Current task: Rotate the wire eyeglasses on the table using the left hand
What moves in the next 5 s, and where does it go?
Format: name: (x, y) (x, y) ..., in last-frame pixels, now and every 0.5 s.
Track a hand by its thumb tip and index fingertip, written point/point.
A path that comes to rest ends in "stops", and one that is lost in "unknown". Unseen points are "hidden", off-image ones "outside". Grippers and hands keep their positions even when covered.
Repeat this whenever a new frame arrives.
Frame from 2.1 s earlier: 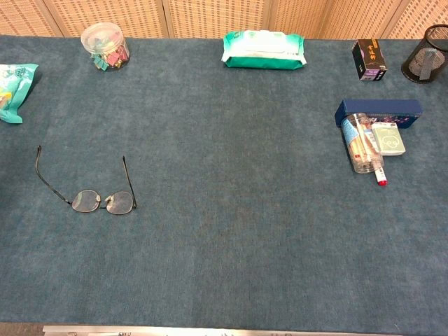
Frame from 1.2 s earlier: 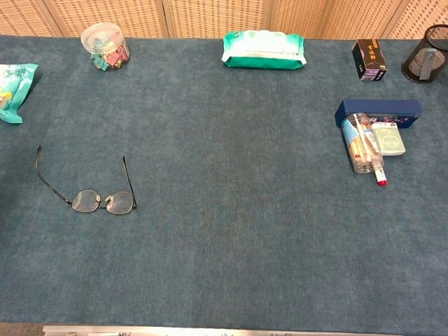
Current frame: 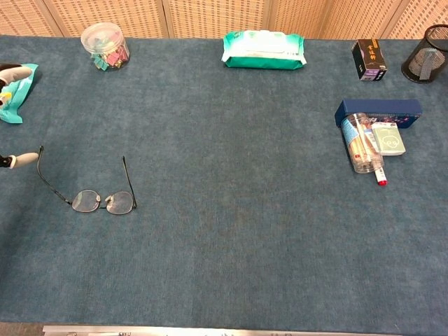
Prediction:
wire eyeglasses: (93, 192) (96, 193) (99, 195) (102, 198) (104, 199) stops
left robot hand: (37, 155)/(31, 71) (53, 159)/(50, 77) (67, 168)/(68, 88) (82, 179)/(88, 99) (97, 185)/(107, 107) (108, 188)/(120, 114) (114, 192)/(126, 120) (119, 196)/(132, 125) (123, 199)/(137, 128) (113, 192)/(122, 120) (68, 167)/(61, 78)

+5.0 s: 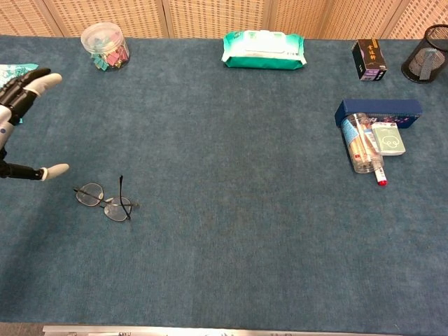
left robot hand: (68, 167)/(61, 78) (61, 174)/(50, 73) (84, 182)/(79, 78) (102, 187)/(102, 81) (114, 189)/(118, 87) (126, 191)/(134, 94) (138, 194)/(150, 97) (144, 189)/(157, 95) (142, 183)/(153, 95) (137, 174)/(145, 96) (133, 166)/(140, 96)

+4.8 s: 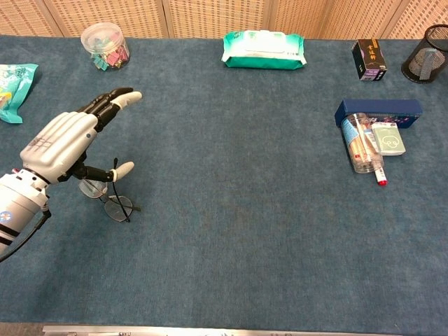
left robot hand: (133, 165)/(141, 95) (132, 169)/(138, 97) (134, 175)/(140, 99) (132, 174)/(137, 94) (119, 174)/(120, 85) (123, 167)/(125, 80) (126, 164)/(130, 82) (130, 165)/(136, 85) (137, 165)/(146, 87) (138, 166)/(147, 90) (118, 167)/(127, 86)

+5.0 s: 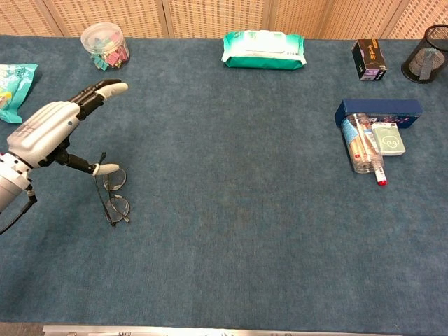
left robot hand: (118, 167)/(127, 86) (113, 166)/(120, 84) (107, 165)/(114, 84) (107, 164)/(114, 87) (111, 165)/(118, 90) (115, 167)/(123, 94) (116, 167)/(126, 94) (105, 163)/(114, 87) (101, 164)/(110, 91) (103, 166)/(112, 94) (106, 167)/(115, 97)

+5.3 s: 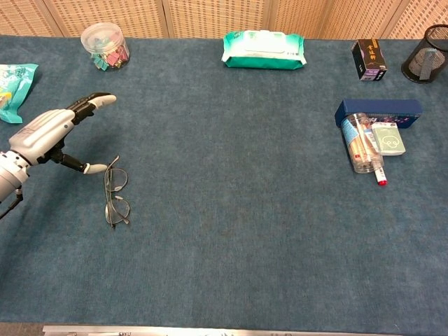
left robot hand: (106, 167)/(115, 99) (109, 168)/(119, 100) (108, 167)/(119, 100) (105, 163)/(114, 93) (100, 159)/(108, 84) (99, 160)/(109, 90) (104, 160)/(115, 88) (112, 163)/(125, 92) (116, 167)/(130, 98) (118, 170)/(131, 103) (93, 154)/(98, 79)

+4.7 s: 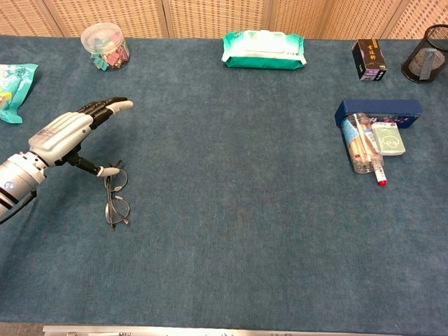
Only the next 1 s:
left robot hand: (119, 170)/(132, 104) (76, 144)/(76, 61) outside

